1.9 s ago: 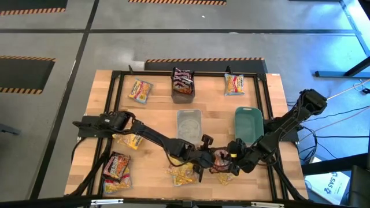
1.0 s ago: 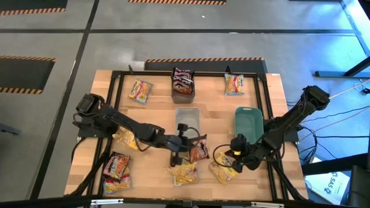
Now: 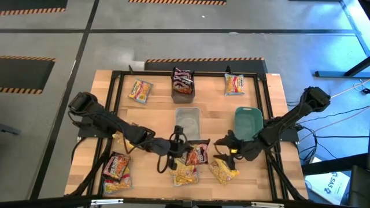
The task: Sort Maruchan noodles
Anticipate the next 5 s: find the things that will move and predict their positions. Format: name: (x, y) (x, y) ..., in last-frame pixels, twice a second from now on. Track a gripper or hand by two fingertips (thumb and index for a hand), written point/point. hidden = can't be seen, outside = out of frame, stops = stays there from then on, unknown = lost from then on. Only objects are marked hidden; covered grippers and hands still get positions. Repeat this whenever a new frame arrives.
black and red noodle packet: (197, 153) (197, 153) (197, 153) (198, 152) (199, 151) (199, 150) (198, 147) (190, 129) (183, 89) stops
robot's left gripper: (194, 148)/(194, 148) (194, 148)/(194, 148) (194, 146)/(194, 146) (195, 146)/(195, 146) (197, 144)/(197, 144) (198, 143)/(198, 143) (193, 141)/(193, 144) (171, 134)/(170, 138) (168, 123)/(168, 126) stops
robot's right gripper: (213, 157)/(214, 146) (211, 153)/(211, 142) (210, 154)/(210, 141) (207, 160)/(204, 148) (205, 158)/(202, 146) (204, 154)/(202, 145) (203, 150)/(202, 146) (190, 132)/(190, 128) (186, 88)/(187, 83) (185, 87)/(185, 84) (187, 90)/(187, 87)

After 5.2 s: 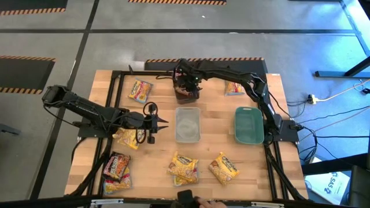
robot's right gripper: (186, 90)/(186, 87) (187, 94)/(186, 84) (188, 92)/(188, 83) (189, 92)/(190, 88) (191, 86)/(191, 86) (194, 89)/(194, 89) (189, 89)/(189, 89) (190, 88)/(190, 87) (193, 83)/(193, 83) (194, 87)/(194, 87) (194, 90)/(193, 86)

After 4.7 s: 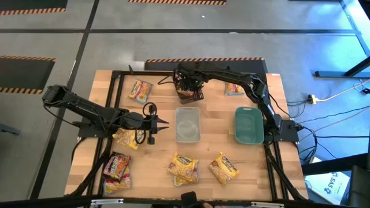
human hand: (205, 207)/(203, 203) (206, 207)/(202, 198) outside outside outside (195, 207)/(193, 200) outside outside outside outside outside
robot's left gripper: (169, 123)/(169, 127) (169, 123)/(169, 127) (169, 123)/(169, 127) (169, 123)/(169, 127) (169, 123)/(169, 126) (169, 123)/(169, 127) (169, 127)/(169, 130) (172, 136)/(172, 139) (175, 159)/(174, 162) (180, 155)/(179, 160) (181, 150)/(179, 160)
robot's right gripper: (192, 88)/(192, 87) (194, 90)/(192, 83) (190, 89)/(190, 88) (194, 86)/(194, 86) (190, 90)/(190, 90) (181, 90)/(180, 84) (196, 104)/(195, 97) (213, 128)/(213, 121) (210, 157)/(208, 150) (209, 163)/(207, 156) (209, 163)/(207, 156)

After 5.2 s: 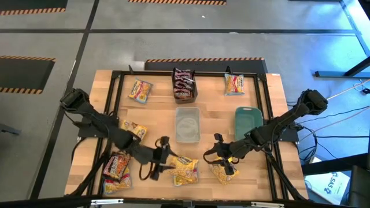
robot's left gripper: (179, 157)/(176, 167) (143, 161)/(146, 170) (126, 164)/(132, 171) (119, 161)/(125, 168) (114, 163)/(121, 170) (115, 161)/(123, 169) (116, 161)/(124, 169) (115, 160)/(122, 168) (117, 162)/(120, 166) (120, 162)/(123, 167) (124, 163)/(127, 167)

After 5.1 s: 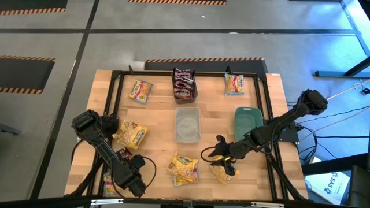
black and red noodle packet: (122, 161) (131, 160) (156, 159) (172, 150) (177, 138) (178, 128) (179, 127) (179, 126) (181, 117) (183, 107) (186, 98)
robot's left gripper: (124, 163)/(127, 167) (130, 164)/(132, 169) (153, 163)/(153, 168) (169, 158)/(170, 163) (175, 142)/(176, 145) (179, 134)/(180, 137) (179, 132)/(180, 136) (180, 130)/(181, 137) (166, 126)/(169, 134) (161, 117)/(163, 125) (166, 104)/(167, 113)
robot's right gripper: (210, 165)/(209, 158) (210, 165)/(209, 158) (206, 161)/(204, 152) (191, 162)/(189, 148) (188, 149)/(188, 138) (183, 133)/(185, 125) (183, 130)/(185, 125) (184, 129)/(184, 126) (188, 122)/(189, 119) (190, 117)/(191, 114) (192, 103)/(193, 100)

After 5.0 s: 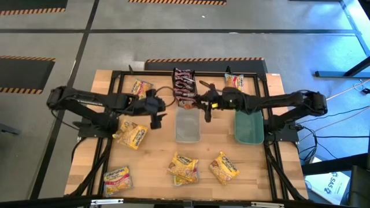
black and red noodle packet: (186, 98) (186, 100) (186, 102) (186, 103) (186, 103) (186, 102) (186, 100) (186, 96) (186, 92) (186, 90) (185, 88)
robot's left gripper: (166, 104)/(167, 113) (174, 95)/(176, 108) (179, 93)/(180, 106) (185, 101)/(186, 113) (186, 105)/(186, 112) (186, 106)/(186, 111) (185, 102)/(186, 107) (187, 88)/(187, 92) (185, 90)/(186, 94) stops
robot's right gripper: (192, 103)/(193, 100) (193, 105)/(193, 101) (192, 108)/(192, 104) (190, 112)/(189, 108) (190, 111)/(189, 108) (190, 111)/(189, 108) (195, 108)/(196, 98) (204, 100)/(207, 89) (204, 96)/(208, 86) (196, 97)/(200, 87) (194, 91)/(194, 91)

